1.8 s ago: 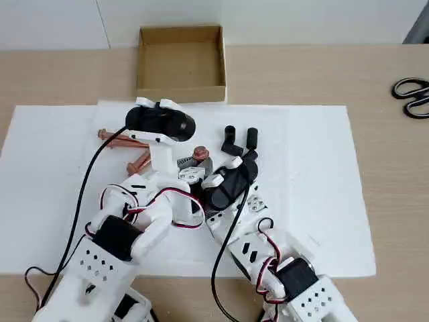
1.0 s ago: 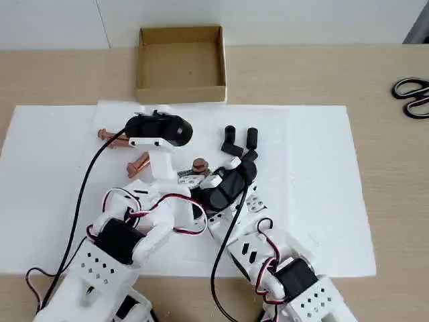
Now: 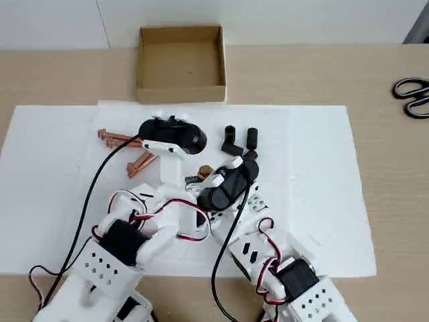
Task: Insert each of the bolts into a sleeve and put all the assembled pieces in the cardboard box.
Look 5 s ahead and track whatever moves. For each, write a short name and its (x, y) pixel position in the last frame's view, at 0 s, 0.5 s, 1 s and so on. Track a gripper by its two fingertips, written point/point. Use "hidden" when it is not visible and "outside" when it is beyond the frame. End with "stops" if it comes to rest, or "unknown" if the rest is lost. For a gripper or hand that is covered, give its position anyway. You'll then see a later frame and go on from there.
copper bolt: (206, 174) (211, 181) (216, 188) (250, 172) (249, 170) (236, 121) (216, 57) (209, 53) (213, 63) (215, 71) (215, 71)
black sleeve: hidden hidden hidden hidden hidden (237, 126) (217, 61) (208, 54) hidden hidden (216, 78)
left gripper: (200, 178)/(212, 180) (193, 184)/(220, 195) (186, 191)/(229, 210) (158, 180)/(208, 182) (137, 175)/(190, 172) (107, 168)/(156, 156) (91, 174)/(136, 158) (89, 179)/(134, 163) (89, 179)/(134, 164) (90, 180)/(135, 166) (89, 182)/(137, 177)
right gripper: (222, 187)/(208, 196) (224, 187)/(210, 196) (225, 187)/(212, 195) (257, 176)/(242, 182) (255, 174)/(241, 181) (244, 124)/(229, 130) (223, 58)/(210, 63) (219, 50)/(201, 56) (229, 42)/(200, 51) (243, 25)/(212, 34) (273, 44)/(246, 49)

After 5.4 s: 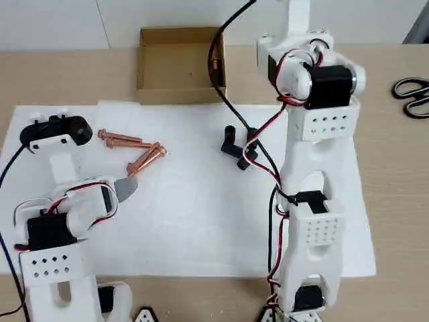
black sleeve: (252, 138) (252, 138) (252, 138) (251, 140) (259, 139) (263, 132) (270, 123) (266, 158) (258, 177) (257, 184) (260, 185)
right gripper: (288, 42)/(261, 44) (279, 111)/(253, 113) (263, 136)/(241, 136) (258, 142)/(239, 142) (266, 140)/(253, 141) (270, 132)/(257, 134) (278, 123)/(263, 124) (273, 155)/(259, 157) (265, 172)/(251, 175) (264, 176)/(249, 180) (266, 182)/(244, 187)

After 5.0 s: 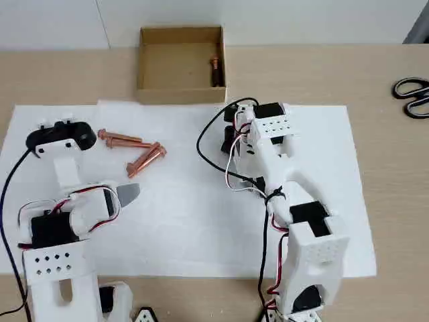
black sleeve: (260, 185) (259, 187) (258, 187) (258, 187) (259, 172) (261, 163) stops
copper bolt: (143, 158) (143, 158) (143, 158) (143, 158) (143, 158) (143, 158) (143, 157) (143, 155) (142, 153) (150, 152) (158, 151)
left gripper: (90, 186)/(139, 184) (90, 186)/(139, 184) (90, 186)/(139, 184) (90, 186)/(139, 184) (88, 172)/(137, 174) (96, 158)/(137, 156) (106, 160)/(134, 152) (115, 162)/(140, 159) (124, 164)/(145, 166) (132, 164)/(148, 168) (140, 163)/(151, 169)
right gripper: (266, 182)/(244, 187) (266, 184)/(247, 189) (265, 185)/(249, 190) (264, 186)/(250, 190) (266, 169)/(252, 173) (269, 161)/(254, 164) stops

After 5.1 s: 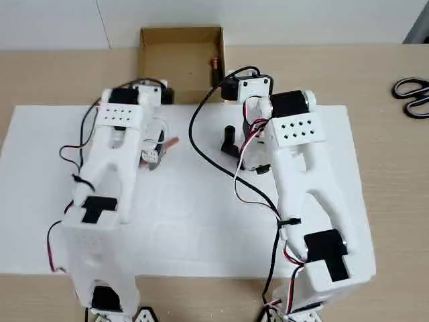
black sleeve: (262, 166) (262, 166) (262, 166) (262, 166) (262, 166) (262, 166) (284, 164) (294, 164) stops
copper bolt: (159, 151) (164, 156) (164, 190) (160, 200) (155, 208) (154, 211) stops
left gripper: (141, 163)/(151, 169) (139, 168)/(149, 177) (135, 194)/(144, 205) (125, 195)/(139, 205) (115, 194)/(135, 204) (113, 180)/(138, 186) (118, 182)/(145, 185) (125, 179)/(160, 170) (132, 178)/(177, 159) (137, 210)/(178, 187) (140, 221)/(177, 197)
right gripper: (269, 164)/(255, 167) (269, 164)/(255, 167) (269, 164)/(255, 167) (269, 164)/(255, 167) (269, 164)/(255, 167) (269, 164)/(255, 167) (292, 162)/(277, 164) (302, 162)/(286, 163) stops

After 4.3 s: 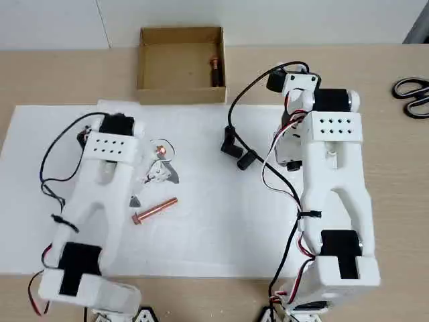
copper bolt: (154, 211) (155, 212) (154, 212) (150, 210) (145, 208) (143, 206) (143, 205) (143, 205) (143, 206) (143, 206) (132, 194)
black sleeve: (230, 135) (230, 135) (229, 136) (228, 141) (227, 145) stops
black sleeve: (232, 150) (232, 150) (231, 151) (230, 156) (228, 160) stops
black sleeve: (247, 160) (247, 160) (246, 162) (244, 167) (242, 172) stops
left gripper: (136, 207)/(178, 183) (139, 217)/(177, 194) (141, 222)/(175, 200) (143, 218)/(170, 201) (144, 214)/(165, 202) (142, 207)/(161, 197) (131, 206)/(151, 194) (127, 208)/(145, 197) (130, 209)/(144, 200) (133, 210)/(143, 204) (124, 193)/(136, 189)

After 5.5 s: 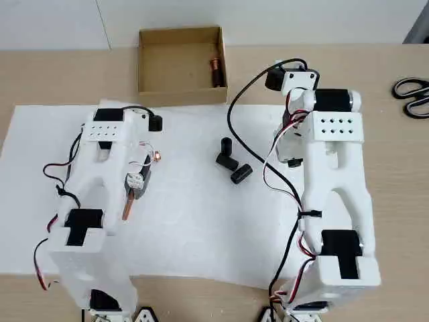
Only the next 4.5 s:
black sleeve: (294, 161) (294, 161) (294, 161) (294, 161) (294, 161) (297, 161) (297, 161) (283, 142) (273, 155) (238, 168)
copper bolt: (129, 199) (133, 194) (133, 193) (131, 193) (126, 192) (132, 193) (125, 177) (112, 184) (123, 152) (133, 132)
left gripper: (127, 194)/(137, 199) (126, 187)/(146, 194) (120, 184)/(142, 189) (121, 182)/(139, 185) (120, 181)/(133, 183) (129, 182)/(141, 186) (122, 164)/(135, 167) (107, 169)/(121, 169) (118, 153)/(133, 151) (128, 137)/(141, 133)
right gripper: (302, 159)/(287, 160) (302, 159)/(287, 160) (302, 159)/(287, 160) (302, 159)/(287, 160) (302, 159)/(287, 160) (305, 159)/(290, 160) (305, 159)/(290, 160) (291, 143)/(275, 146) (281, 157)/(266, 162) (247, 169)/(233, 176)

